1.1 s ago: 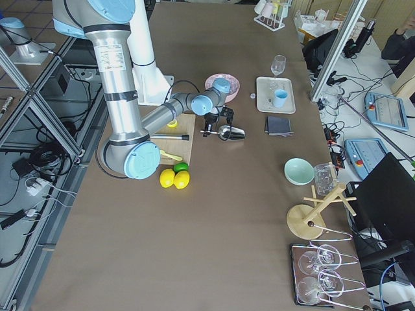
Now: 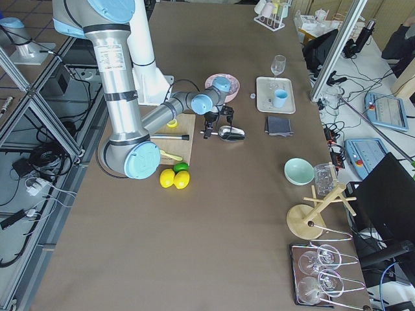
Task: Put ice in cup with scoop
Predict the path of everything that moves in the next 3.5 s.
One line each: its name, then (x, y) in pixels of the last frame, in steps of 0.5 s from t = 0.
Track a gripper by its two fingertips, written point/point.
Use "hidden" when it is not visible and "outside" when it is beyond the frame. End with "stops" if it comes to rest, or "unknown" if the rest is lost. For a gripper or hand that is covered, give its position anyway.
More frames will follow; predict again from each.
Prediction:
robot's right gripper: (205, 126)/(205, 138) (211, 123)/(213, 136) (225, 128)/(225, 142) (225, 157)/(228, 174) (214, 196)/(214, 218) (211, 207)/(210, 231) stops

